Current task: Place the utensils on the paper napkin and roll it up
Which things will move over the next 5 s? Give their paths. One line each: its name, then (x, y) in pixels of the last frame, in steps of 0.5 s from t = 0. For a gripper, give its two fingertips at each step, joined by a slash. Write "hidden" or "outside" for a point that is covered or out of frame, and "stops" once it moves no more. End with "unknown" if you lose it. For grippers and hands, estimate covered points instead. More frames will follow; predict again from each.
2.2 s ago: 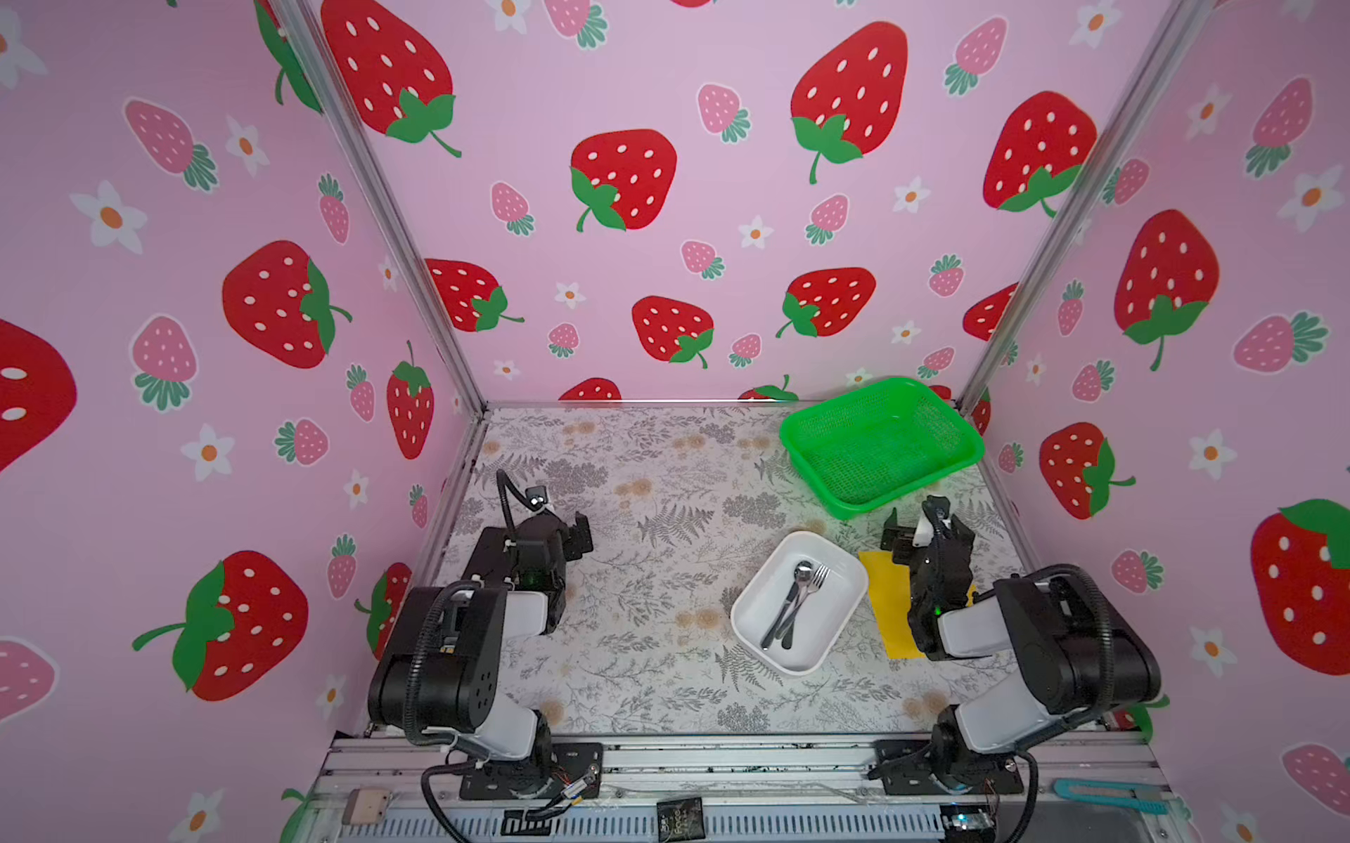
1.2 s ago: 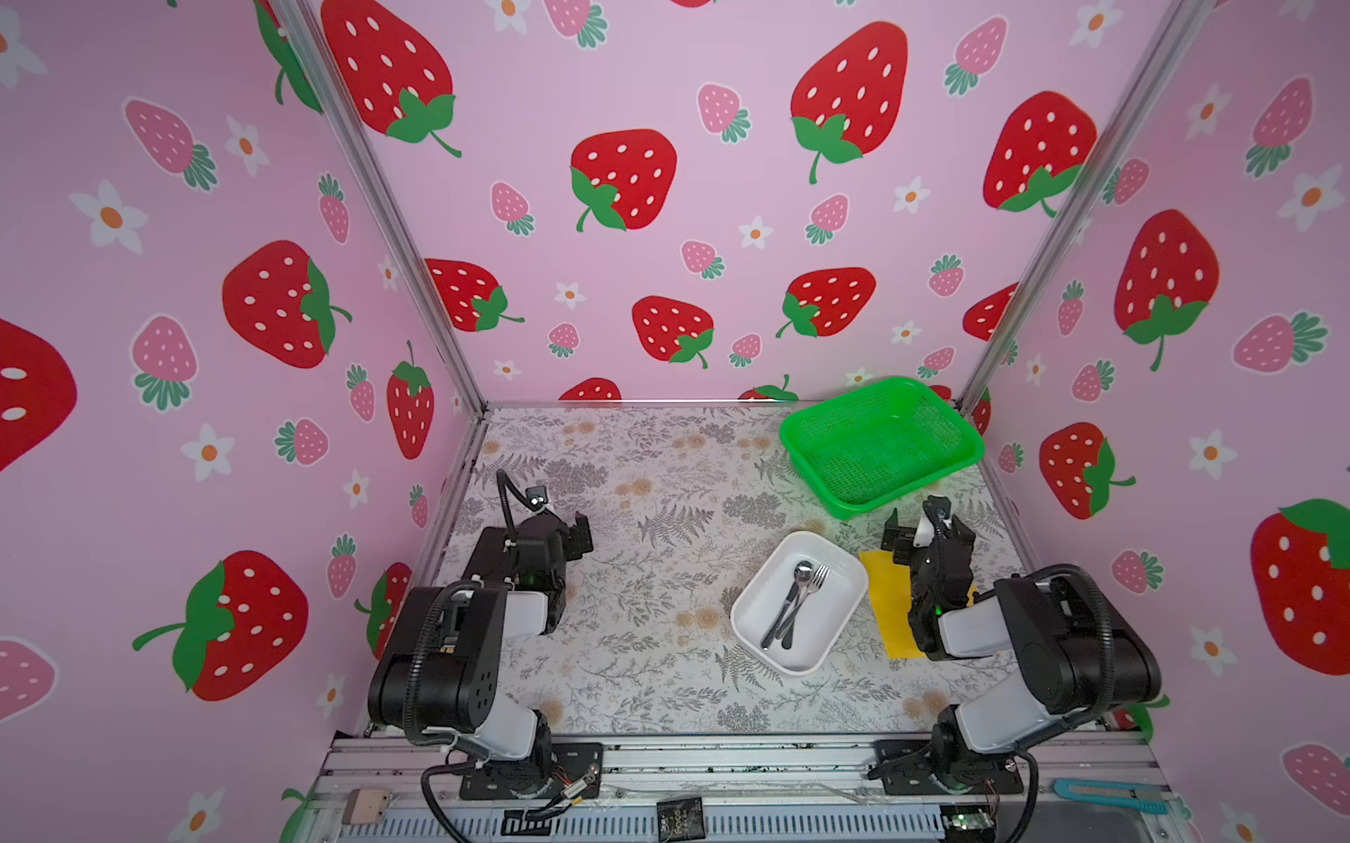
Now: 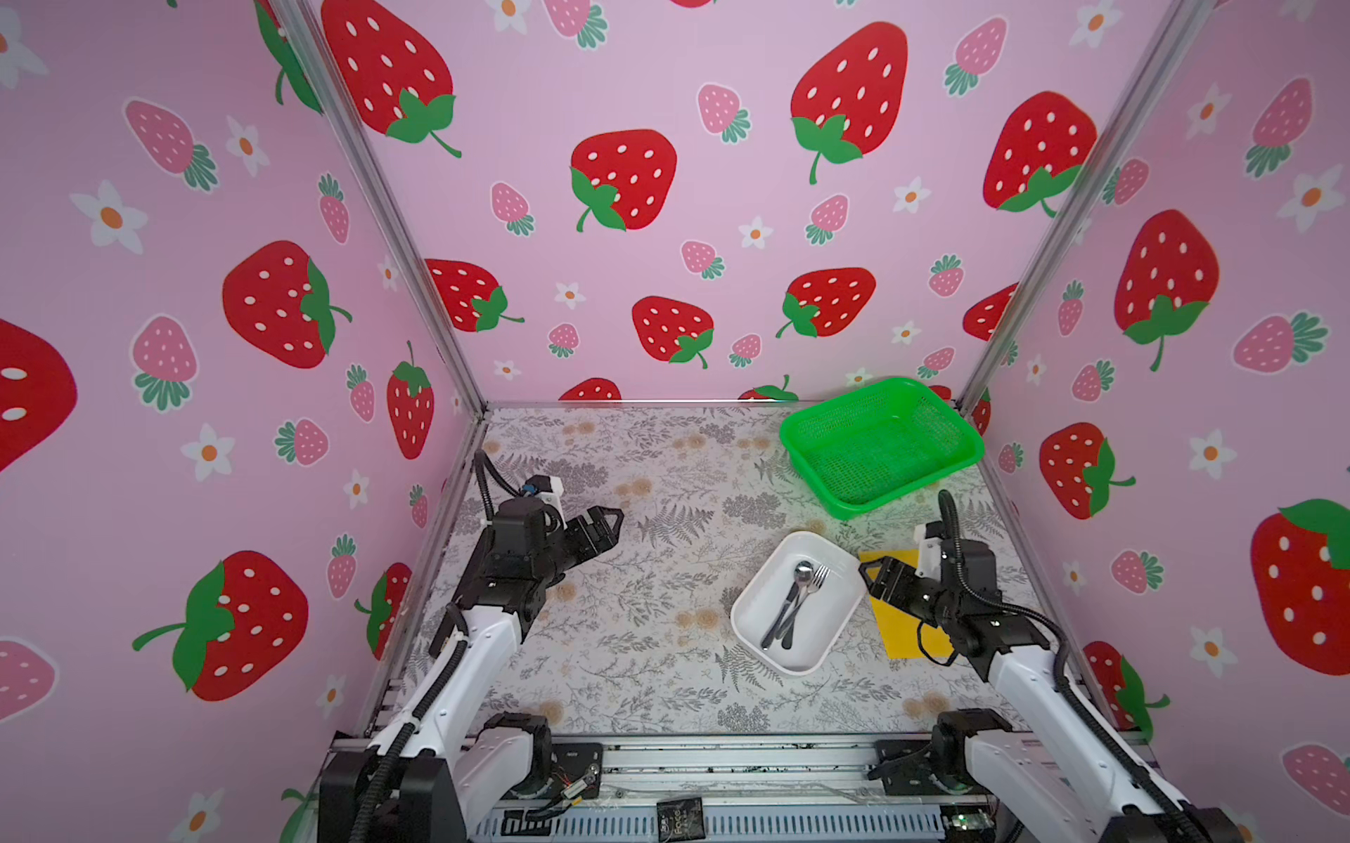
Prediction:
white plastic tray: (799, 603) (789, 599) (741, 582) (683, 557) (664, 545) (646, 532) (635, 525) stops
yellow paper napkin: (922, 603) (922, 603) (922, 603) (922, 603) (922, 603) (922, 603) (922, 603) (922, 603) (914, 600) (860, 602) (795, 607)
metal fork: (797, 605) (788, 601) (743, 584) (691, 561) (671, 548) (651, 535) (639, 527) stops
metal spoon: (787, 603) (778, 600) (734, 584) (679, 561) (662, 549) (645, 536) (635, 529) stops
metal knife: (793, 609) (784, 606) (740, 589) (684, 566) (662, 554) (640, 542) (627, 535) stops
robot's left gripper: (584, 528)/(618, 513) (610, 549)/(646, 538) (594, 555)/(635, 542) (573, 563)/(617, 547) (571, 564)/(616, 549) (565, 564)/(612, 549) (591, 548)/(635, 539) stops
robot's right gripper: (860, 565)/(886, 580) (813, 607)/(836, 621) (750, 596)/(774, 607) (683, 576)/(709, 584) (668, 525)/(697, 527) (651, 530)/(676, 529) (826, 544)/(857, 555) (866, 572)/(890, 588) (860, 587)/(885, 603) (775, 602)/(803, 604) (771, 576)/(795, 578)

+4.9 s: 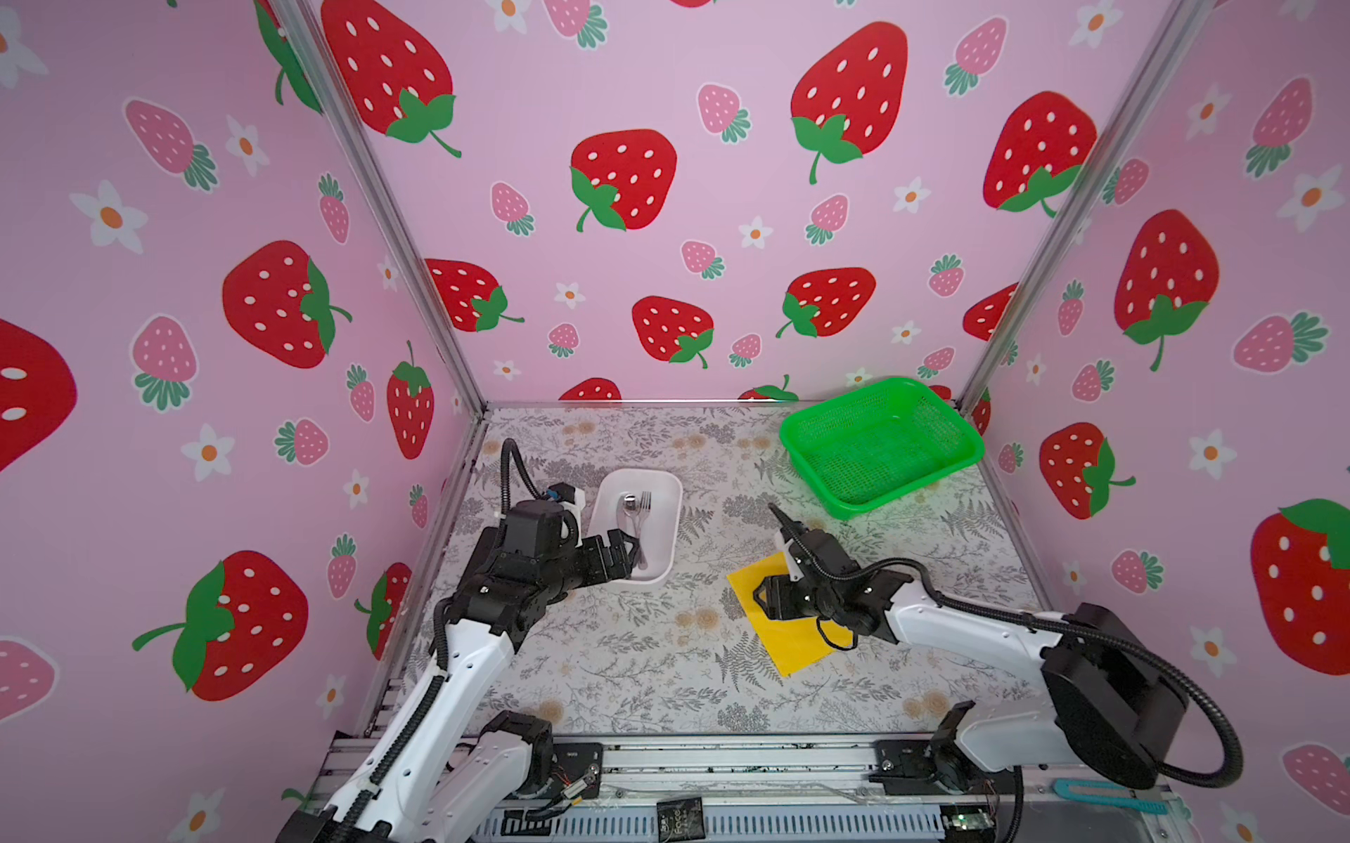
yellow paper napkin: (795, 607) (794, 607) (767, 603) (747, 600) stops
robot's left gripper: (592, 551)/(636, 542) (593, 551)/(637, 541) (613, 550)/(654, 544) (649, 543)/(689, 546) (633, 553)/(671, 555) (636, 540)/(675, 540) (615, 535)/(637, 530) (632, 521)/(647, 519) stops
robot's right gripper: (753, 593)/(778, 592) (778, 590)/(806, 593) (742, 586)/(768, 589) (726, 584)/(751, 588) (725, 586)/(750, 585) (728, 583)/(754, 576) (721, 556)/(747, 549) (711, 553)/(737, 548) stops

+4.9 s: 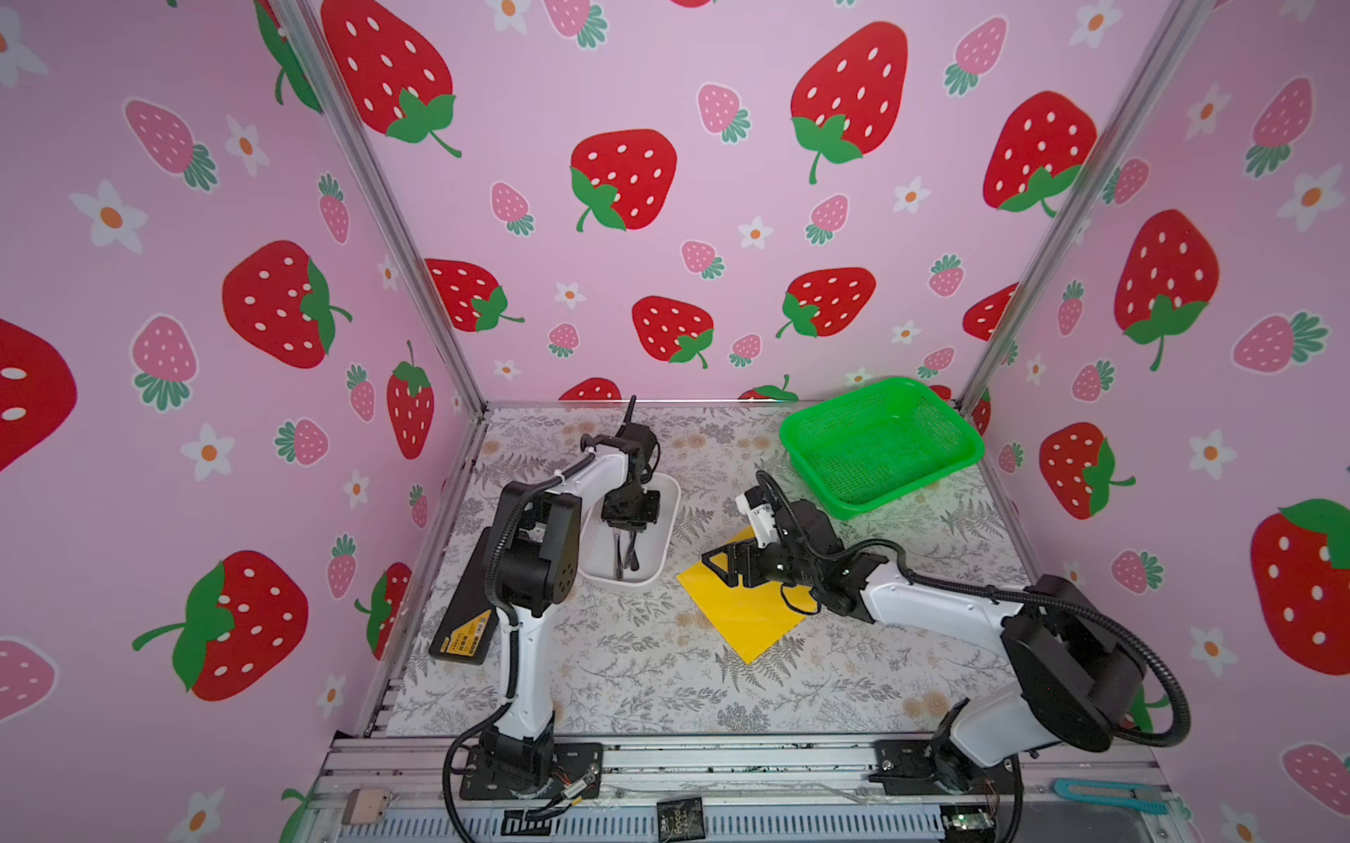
metal fork: (635, 529) (637, 524) (656, 519) (729, 554) (755, 571) stops
robot's left gripper: (638, 524)/(645, 525) (641, 521)/(643, 521) (648, 499)/(650, 499) (741, 539)/(742, 538) (761, 563)/(763, 563) (772, 563)/(773, 563) (771, 566)/(772, 566) (769, 562)/(770, 562) (771, 561)/(774, 560) (768, 563)/(774, 561) (760, 560)/(774, 557)
robot's right gripper: (703, 558)/(728, 552) (710, 553)/(738, 549) (749, 538)/(781, 539) (791, 544)/(822, 554) (807, 560)/(838, 573) stops

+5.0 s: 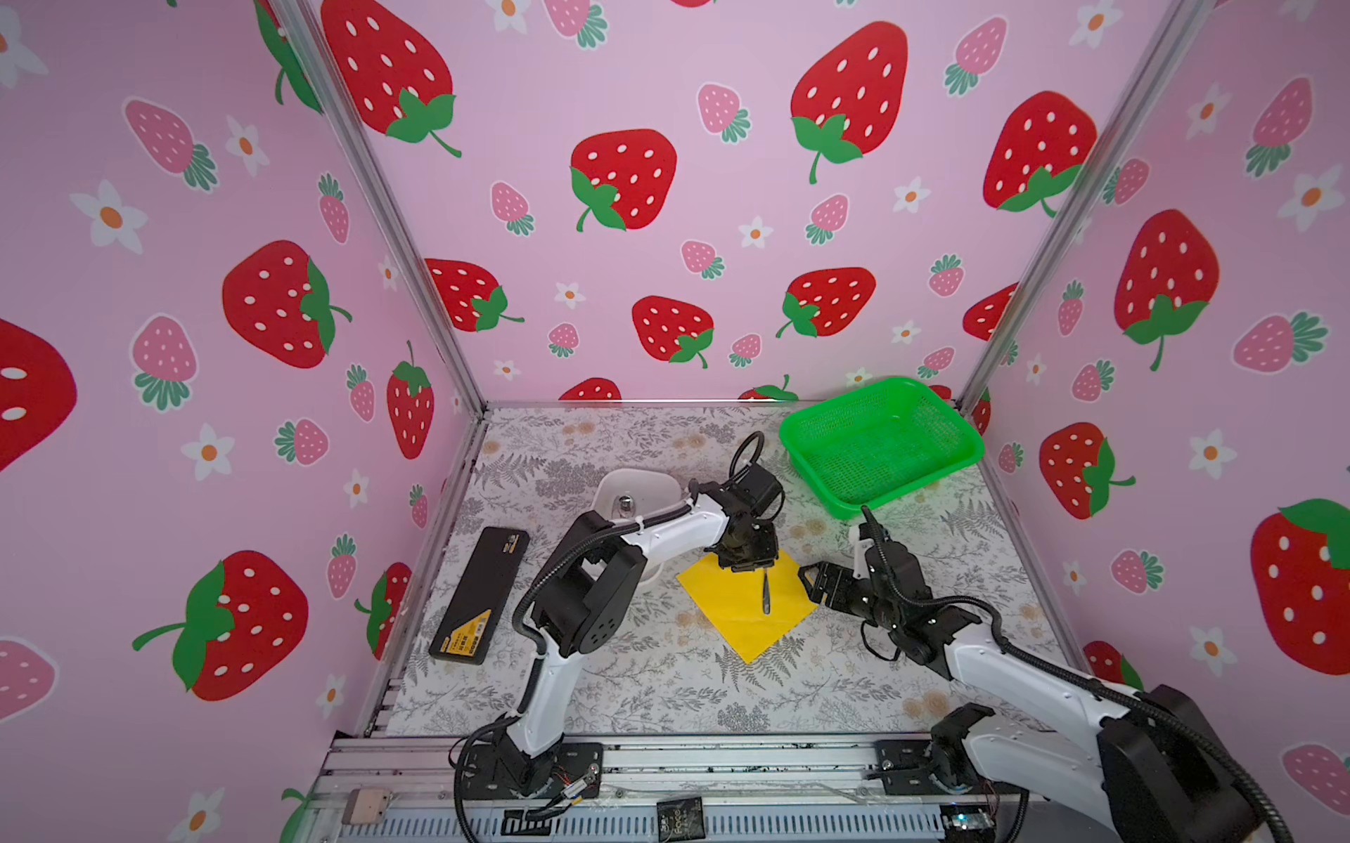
robot's left gripper: (760, 560)/(774, 557) (708, 514)/(739, 513) (604, 519)/(648, 507) (571, 525)/(615, 503) (605, 510)/(637, 497) (620, 515)/(647, 506) (622, 520)/(648, 512) (621, 527)/(646, 521) (625, 527)/(644, 522) stops
robot's right gripper: (800, 569)/(831, 581) (788, 542)/(814, 540) (700, 541)/(734, 520) (713, 518)/(757, 504) (701, 512)/(744, 504) (687, 520)/(727, 513) (684, 526)/(726, 520) stops

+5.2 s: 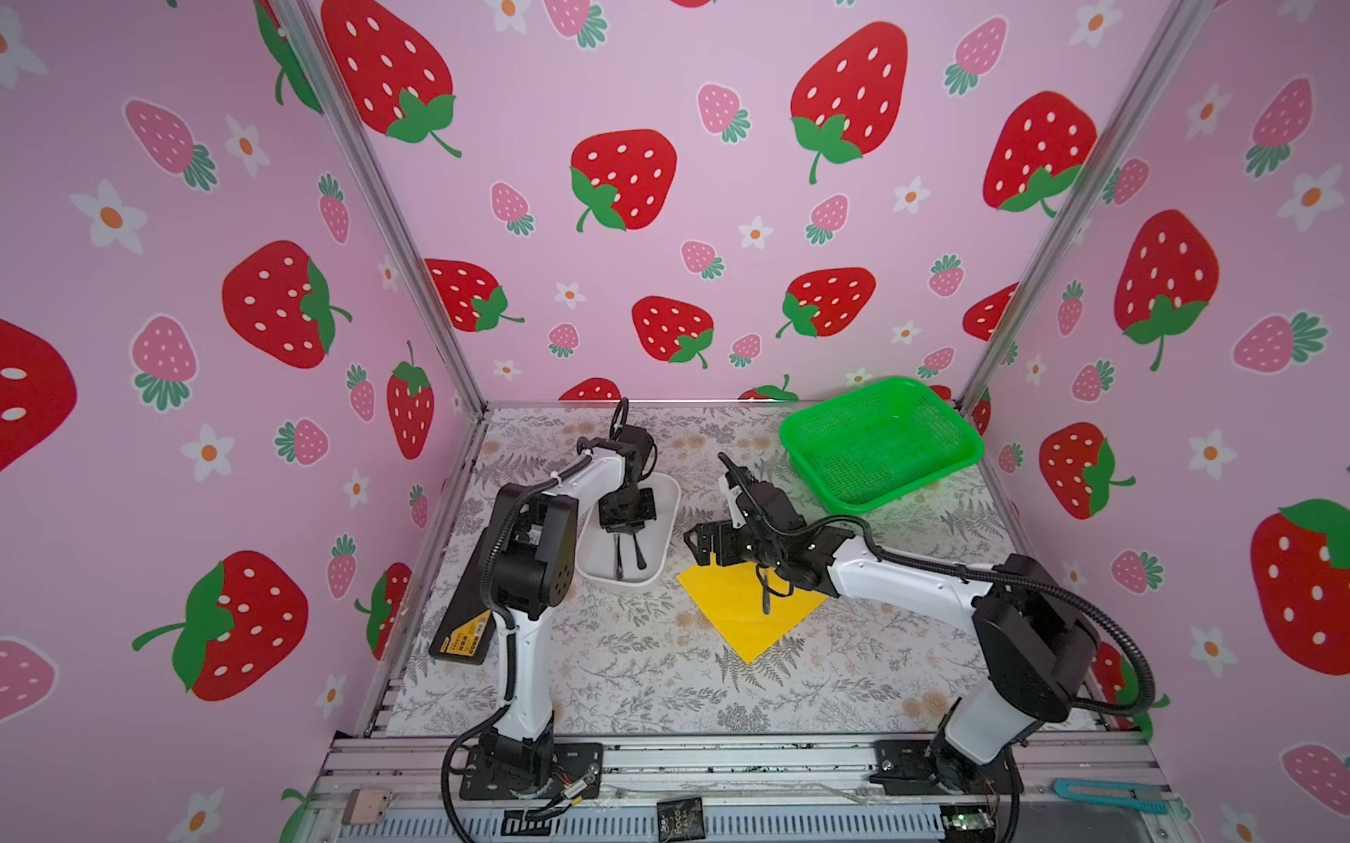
metal spoon: (633, 531) (633, 531) (633, 531) (634, 530) (637, 529) (637, 528) (637, 527) (630, 532) (645, 530) (712, 556) (742, 574)
robot's left gripper: (634, 526)/(639, 525) (634, 526)/(639, 525) (634, 524)/(637, 524) (637, 523)/(638, 522) (639, 521)/(640, 520) (643, 517)/(643, 517) (642, 517)/(643, 516) (632, 521)/(633, 521) (641, 511)/(642, 511) (729, 548)/(730, 548) (749, 561)/(750, 561)
robot's right gripper: (685, 534)/(727, 530) (688, 534)/(730, 531) (688, 534)/(730, 530) (694, 535)/(737, 533) (702, 530)/(746, 531) (706, 523)/(751, 527) (719, 532)/(763, 536) (718, 525)/(759, 530) (742, 525)/(781, 534) (778, 537)/(816, 552) (781, 547)/(819, 563)

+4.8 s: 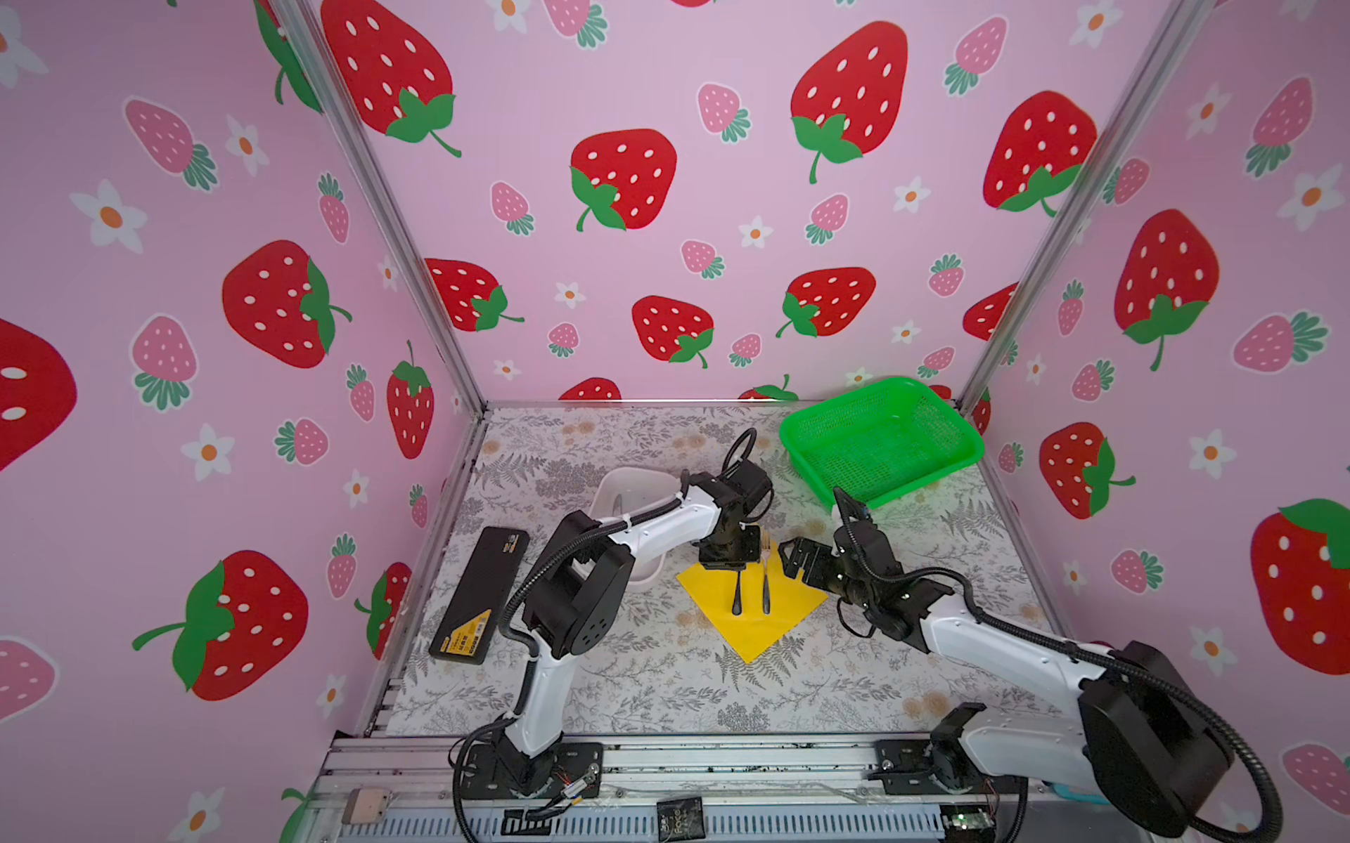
robot's left gripper: (744, 562)/(745, 562) (752, 564)/(753, 564) (755, 562)/(758, 562) (755, 561)/(762, 560) (747, 530)/(761, 529) (691, 517)/(707, 515) (629, 512)/(645, 506) (612, 517)/(628, 511) (609, 527)/(623, 524) (613, 536)/(626, 534) (617, 539)/(624, 538)
robot's right gripper: (781, 544)/(819, 560) (781, 547)/(818, 563) (780, 547)/(818, 563) (780, 548)/(817, 564) (784, 537)/(818, 549) (742, 515)/(777, 522) (695, 514)/(735, 516) (681, 524)/(722, 520) (669, 539)/(707, 532) stops

